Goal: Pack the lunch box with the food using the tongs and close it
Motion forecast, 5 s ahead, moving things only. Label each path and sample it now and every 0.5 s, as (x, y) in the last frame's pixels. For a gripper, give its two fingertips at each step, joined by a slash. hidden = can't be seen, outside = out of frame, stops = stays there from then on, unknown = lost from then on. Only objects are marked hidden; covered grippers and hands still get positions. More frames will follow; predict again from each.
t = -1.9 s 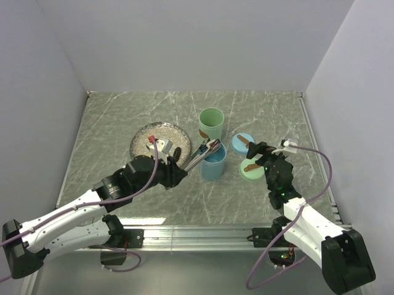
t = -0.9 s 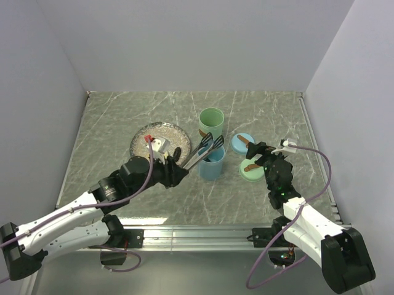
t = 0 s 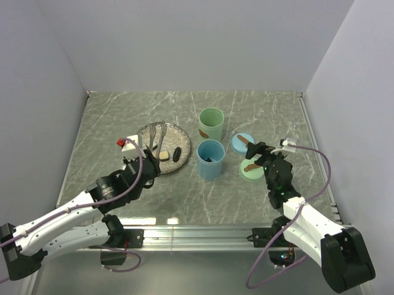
metal tongs: (154, 149) (165, 155) (171, 161) (173, 165) (172, 166) (174, 153) (176, 135) (192, 118) (200, 121) (203, 124) (200, 124)
dark spiky sea cucumber: (177, 154) (177, 154) (177, 154) (177, 154) (177, 153) (180, 140) (184, 120) (202, 103) (210, 109) (213, 114) (214, 116)
robot's left gripper: (149, 161)/(158, 160) (162, 168)/(170, 167) (165, 174)/(173, 173) (166, 176)/(172, 175) (167, 177)/(172, 177) (167, 168)/(172, 168) (168, 149)/(174, 149) (186, 129)/(192, 129) (194, 130)/(199, 131) (196, 132)/(201, 133) (196, 133)/(202, 134)

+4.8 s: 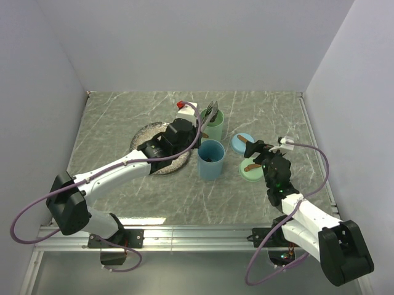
metal tongs: (204, 124) (193, 124) (180, 125) (163, 147) (147, 168) (149, 168) (150, 168) (151, 168) (151, 169) (150, 171) (149, 172)
robot's left gripper: (196, 133)/(202, 134) (195, 133)/(202, 134) (173, 136)/(180, 136) (145, 170)/(152, 168) (144, 179)/(151, 177) (144, 181)/(152, 179) (144, 181)/(153, 179) (145, 179)/(154, 176) (143, 179)/(152, 176) (146, 181)/(155, 178) (149, 182)/(153, 181)

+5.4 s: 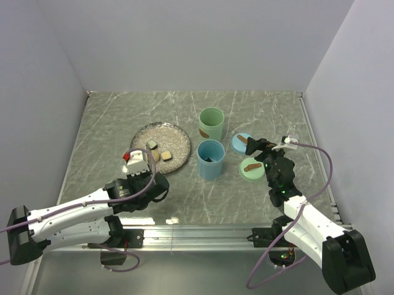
metal tongs: (147, 170) (152, 169) (152, 168) (151, 164) (152, 167) (152, 171) (151, 171) (154, 168) (162, 156) (182, 148) (191, 153)
round beige bun: (154, 156) (151, 157) (150, 157) (148, 155) (148, 156) (150, 156) (151, 157) (155, 152) (170, 135) (199, 126) (211, 136)
robot's left gripper: (149, 179)/(153, 178) (147, 180)/(156, 178) (147, 178)/(156, 176) (144, 173)/(153, 171) (144, 177)/(153, 174) (145, 181)/(156, 178) (146, 181)/(155, 178) (147, 180)/(154, 178) (152, 168)/(159, 166) (175, 157)/(181, 158) (182, 165)/(187, 167)

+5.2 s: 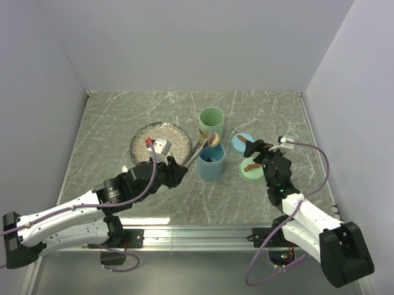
metal tongs: (193, 155) (193, 159) (195, 160) (191, 159) (163, 153) (154, 152) (152, 152) (155, 152) (154, 154) (151, 155) (151, 152)
round beige bun: (213, 140) (213, 145) (212, 148) (214, 162) stops
robot's left gripper: (182, 167)/(187, 168) (182, 171)/(187, 173) (180, 171)/(189, 174) (178, 169)/(187, 172) (155, 163)/(166, 161) (143, 160)/(154, 156) (145, 164)/(156, 161) (147, 163)/(158, 161) (148, 166)/(156, 163) (147, 165)/(154, 163) (147, 162)/(153, 160)

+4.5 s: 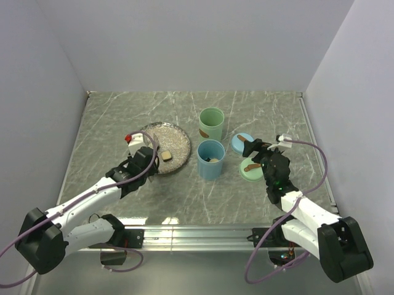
metal tongs: (151, 155) (151, 151) (165, 137) (181, 123) (195, 122) (203, 120) (202, 119) (199, 119) (178, 138) (161, 164) (164, 169)
sushi piece with pale green top: (155, 146) (156, 145) (173, 128) (191, 112) (206, 112) (213, 111) (213, 117) (213, 125) stops
robot's left gripper: (147, 165)/(154, 163) (147, 162)/(153, 160) (155, 148)/(162, 147) (176, 130)/(182, 131) (190, 128)/(197, 128) (196, 127)/(202, 128) (196, 127)/(205, 129) (192, 126)/(201, 127) (159, 152)/(169, 151) (154, 173)/(164, 171) (157, 180)/(167, 179)

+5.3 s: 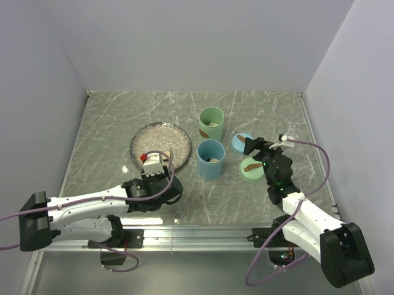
metal tongs: (166, 171) (165, 171) (164, 166) (167, 150) (182, 148) (189, 156) (192, 160) (193, 158) (192, 149) (160, 121) (118, 120)
sushi piece with yellow top: (166, 156) (165, 155) (164, 149) (173, 130) (196, 127) (209, 139) (211, 154) (213, 157) stops
robot's left gripper: (159, 181)/(168, 179) (160, 183)/(167, 182) (158, 176)/(165, 175) (162, 156)/(168, 155) (173, 159)/(178, 160) (177, 167)/(182, 169) (178, 171)/(185, 174) (178, 170)/(186, 173) (178, 160)/(186, 163) (156, 134)/(164, 134) (115, 142)/(121, 137)

